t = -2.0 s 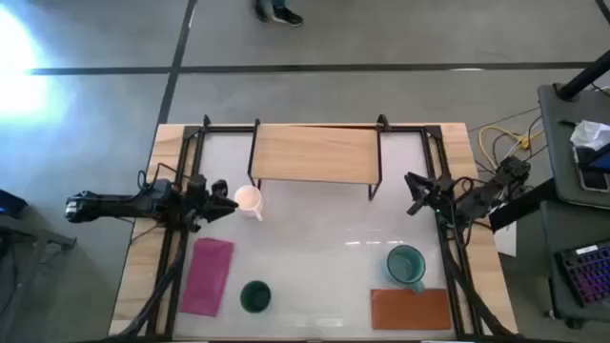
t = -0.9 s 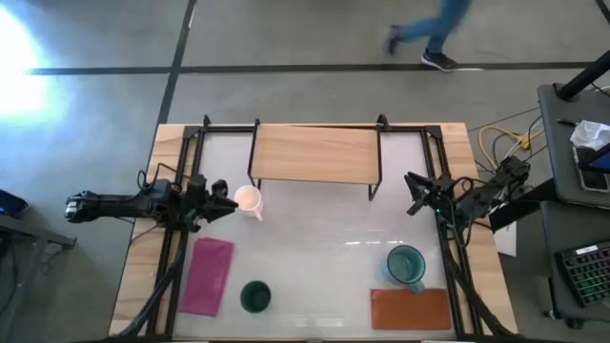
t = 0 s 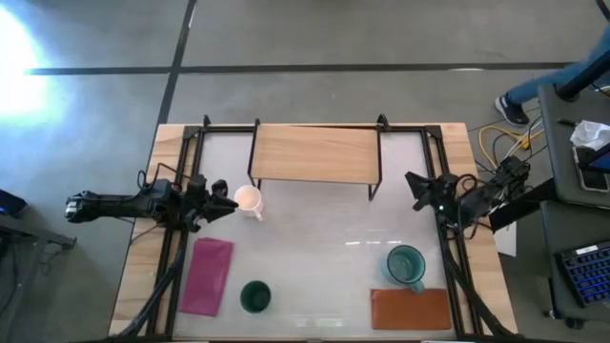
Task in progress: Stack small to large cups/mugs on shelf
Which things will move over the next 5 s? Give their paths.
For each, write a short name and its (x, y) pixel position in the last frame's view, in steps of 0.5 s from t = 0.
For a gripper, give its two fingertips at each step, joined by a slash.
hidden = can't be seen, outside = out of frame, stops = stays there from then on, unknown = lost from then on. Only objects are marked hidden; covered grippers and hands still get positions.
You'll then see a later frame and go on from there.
white mug: (249, 201) (249, 201) (249, 201) (249, 201) (249, 201) (249, 201) (249, 203) (250, 203) (255, 180) (268, 152) (273, 144)
robot's left gripper: (240, 208)/(238, 212) (240, 208)/(238, 212) (206, 169)/(201, 171) (196, 143)/(194, 146) (218, 181)/(222, 185) (230, 189)/(241, 198) (239, 191)/(249, 198) (244, 200)/(244, 200) (252, 156)/(252, 156) (269, 127)/(269, 127) (273, 132)/(273, 132)

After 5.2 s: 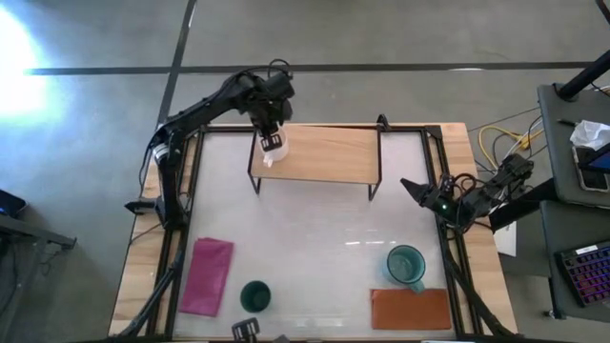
robot's left gripper: (271, 131)/(271, 131) (269, 133)/(269, 133) (267, 135)/(267, 135) (264, 131)/(266, 134) (250, 135)/(252, 139) (246, 155)/(248, 159) (240, 153)/(241, 158) (237, 152)/(238, 157) (240, 162)/(242, 166) (239, 167)/(240, 171) (238, 167)/(240, 171)
robot's right gripper: (401, 179)/(401, 179) (399, 182)/(398, 182) (398, 182)/(398, 182) (398, 182)/(398, 182) (398, 182)/(398, 182) (411, 170)/(410, 168) (415, 148)/(416, 145) (409, 197)/(414, 194) (416, 239)/(422, 234) (407, 253)/(413, 248) (411, 255)/(415, 252)

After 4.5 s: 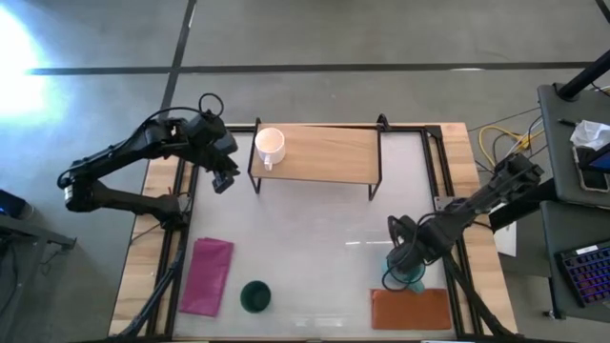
large teal mug: (404, 267) (401, 258) (398, 249) (375, 220) (348, 186) (320, 152) (315, 149) stops
robot's right gripper: (407, 253)/(413, 248) (411, 255)/(415, 252) (410, 243)/(410, 242) (378, 195)/(378, 194) (339, 150)/(340, 150) (332, 146)/(333, 146) (327, 143)/(328, 142) (322, 140)/(328, 138) (337, 153)/(343, 150) (325, 166)/(326, 166) (315, 172)/(315, 172)

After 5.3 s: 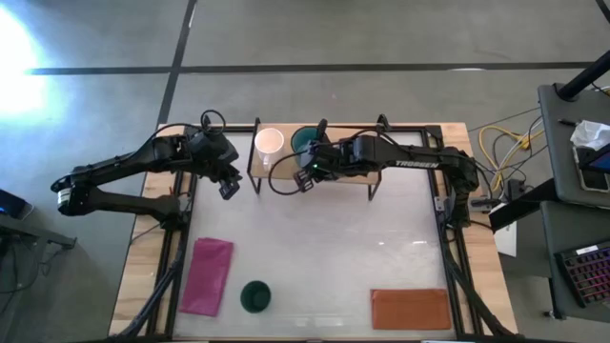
green plastic cup: (255, 296) (255, 296) (255, 296) (255, 296) (255, 296) (255, 296) (255, 296) (258, 301) (261, 306) (264, 311) (265, 313)
robot's left gripper: (240, 172)/(242, 176) (240, 172)/(242, 176) (240, 172)/(242, 176) (245, 193)/(247, 197) (249, 209)/(251, 213) (262, 233)/(264, 237) (258, 268)/(260, 273) (249, 279)/(250, 286) (253, 284)/(254, 290) stops
robot's right gripper: (311, 169)/(311, 169) (315, 172)/(315, 172) (312, 172)/(312, 172) (327, 172)/(329, 170) (343, 165)/(352, 159) (357, 189)/(366, 180) (371, 222)/(379, 212) (377, 228)/(386, 219) (376, 229)/(386, 220) (378, 234)/(387, 225) (379, 246)/(387, 237)

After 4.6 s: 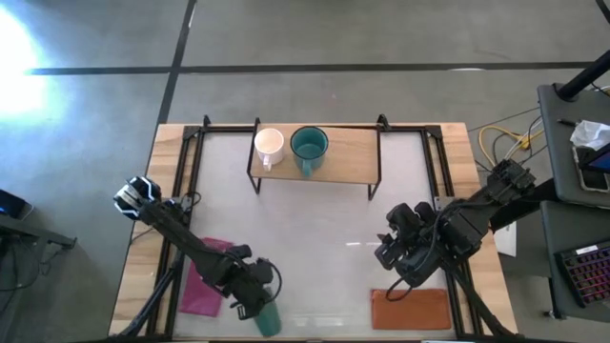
green plastic cup: (265, 313) (264, 313) (265, 312) (268, 311) (274, 311) (281, 315) (283, 315) (286, 318) (290, 320) (294, 293) (309, 193)
robot's left gripper: (255, 285)/(257, 291) (254, 290)/(254, 296) (249, 294)/(249, 299) (250, 292)/(250, 296) (265, 297)/(265, 300) (270, 305)/(270, 309) (271, 308)/(271, 311) (274, 308)/(274, 311) (283, 319)/(283, 322) (292, 303)/(292, 303) (302, 196)/(302, 196)
robot's right gripper: (379, 235)/(388, 226) (378, 249)/(386, 240) (376, 253)/(384, 244) (368, 261)/(376, 253) (367, 261)/(376, 254) (368, 263)/(377, 255) (368, 263)/(377, 255) (368, 262)/(377, 255) (369, 262)/(377, 254) (369, 262)/(378, 254) (375, 248)/(384, 240)

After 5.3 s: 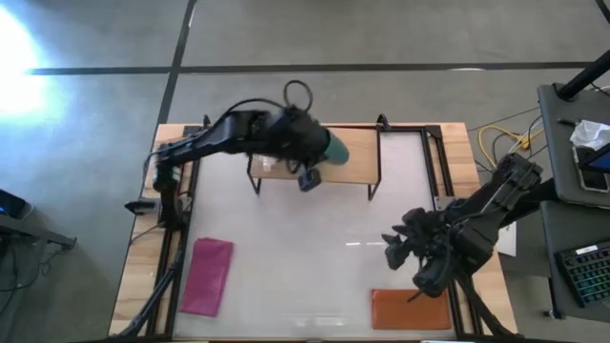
green plastic cup: (328, 147) (337, 140) (345, 142) (350, 142) (348, 145) (345, 154) (351, 150) (355, 151) (356, 152) (354, 151) (350, 149)
robot's left gripper: (326, 157)/(326, 157) (337, 146)/(337, 146) (342, 153)/(342, 153) (347, 151)/(347, 151) (349, 149)/(349, 149) (349, 150)/(349, 157) (354, 152)/(354, 152) (357, 153)/(357, 154) (357, 154)/(357, 157) (356, 152)/(356, 155) (353, 150)/(353, 153)
robot's right gripper: (382, 235)/(391, 229) (382, 192)/(389, 191) (382, 148)/(382, 148) (370, 140)/(370, 140) (365, 147)/(365, 147) (365, 148)/(365, 148) (371, 145)/(371, 145) (376, 150)/(376, 150) (370, 149)/(370, 149) (369, 151)/(369, 151) (365, 152)/(365, 152)

